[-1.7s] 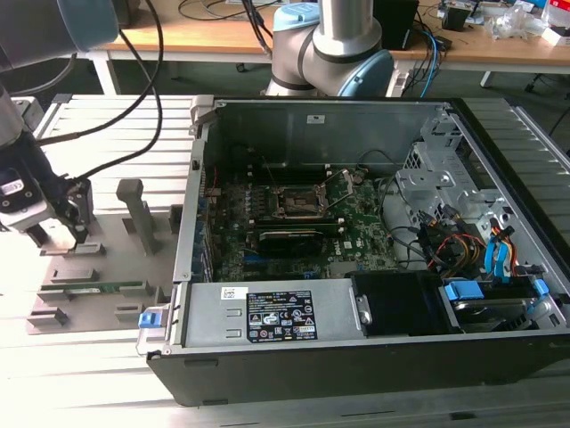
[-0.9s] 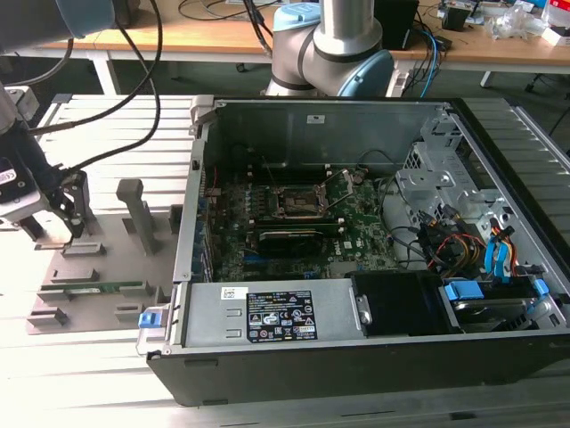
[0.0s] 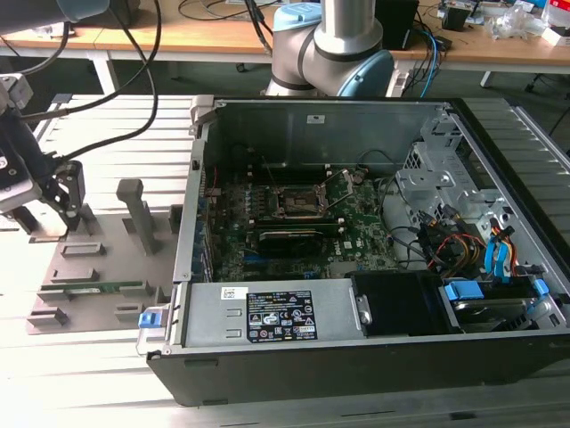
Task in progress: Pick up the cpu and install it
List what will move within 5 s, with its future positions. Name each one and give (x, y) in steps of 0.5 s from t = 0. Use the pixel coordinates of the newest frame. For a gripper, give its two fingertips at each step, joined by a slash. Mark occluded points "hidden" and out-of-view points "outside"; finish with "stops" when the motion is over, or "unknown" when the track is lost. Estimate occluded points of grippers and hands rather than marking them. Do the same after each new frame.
silver square CPU: (47, 225) (45, 222) (42, 219) (40, 215) (38, 212) (35, 209) (33, 206) (30, 202) (26, 195) (22, 189) (18, 183)
gripper: (84, 238)/(51, 242) (83, 236)/(49, 240) (81, 233)/(47, 237) (79, 229)/(45, 233) (78, 227)/(43, 231) (76, 225)/(41, 229) (74, 222)/(38, 226) (72, 218)/(36, 222) (68, 213)/(32, 217) (65, 208)/(27, 211) (62, 203)/(24, 206)

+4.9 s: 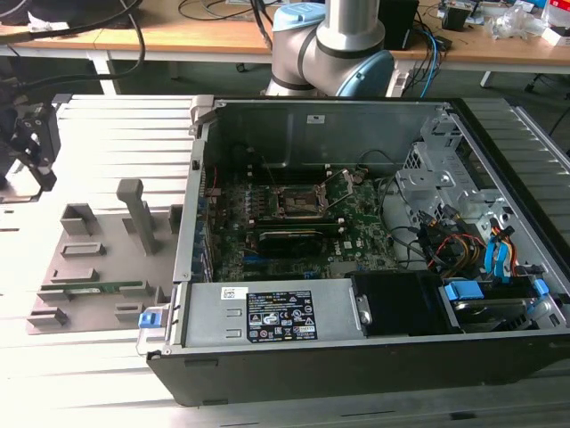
silver square CPU: (19, 185) (14, 177) (9, 169) (4, 161) (4, 152) (4, 142) (5, 135) (20, 134) (39, 134) (58, 134) (77, 135)
gripper: (63, 204)/(25, 208) (58, 197)/(20, 201) (54, 191)/(15, 194) (50, 184)/(10, 188) (49, 177)/(8, 181) (50, 164)/(9, 168) (50, 158)/(9, 162) (54, 158)/(14, 162) (77, 157)/(37, 161) (94, 157)/(54, 160) (116, 156)/(77, 159)

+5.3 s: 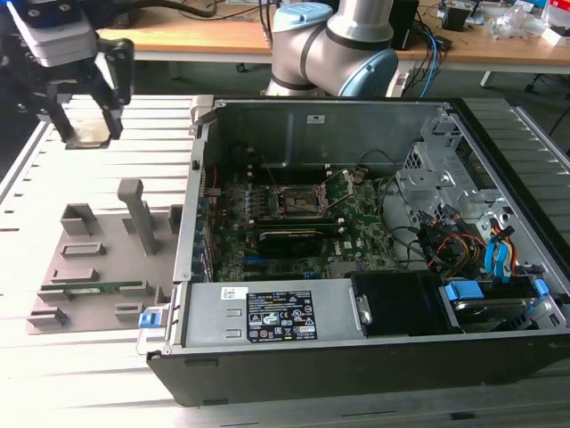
silver square CPU: (88, 135) (110, 134) (132, 134) (153, 133) (177, 132) (202, 131) (222, 131) (239, 130) (258, 129) (276, 129) (295, 128)
gripper: (129, 155)/(90, 158) (154, 153)/(116, 157) (170, 152)/(132, 156) (186, 152)/(148, 155) (203, 151)/(166, 154) (224, 149)/(187, 152) (244, 148)/(208, 151) (256, 147)/(220, 150) (275, 146)/(240, 149) (297, 144)/(262, 147) (314, 143)/(279, 146)

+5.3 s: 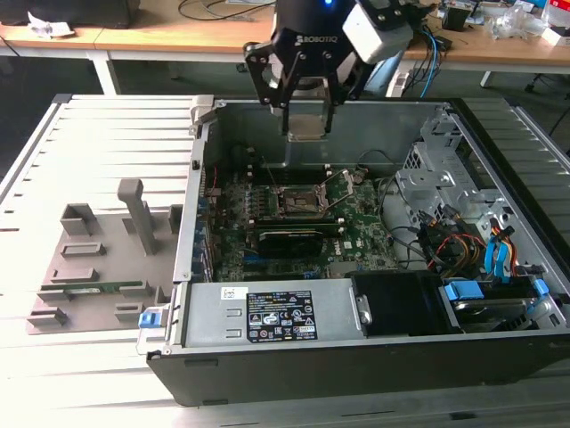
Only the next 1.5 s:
silver square CPU: (306, 128) (314, 129) (321, 131) (328, 132)
gripper: (320, 142)/(285, 145) (333, 142)/(299, 145) (342, 142)/(307, 144) (343, 144)/(310, 147)

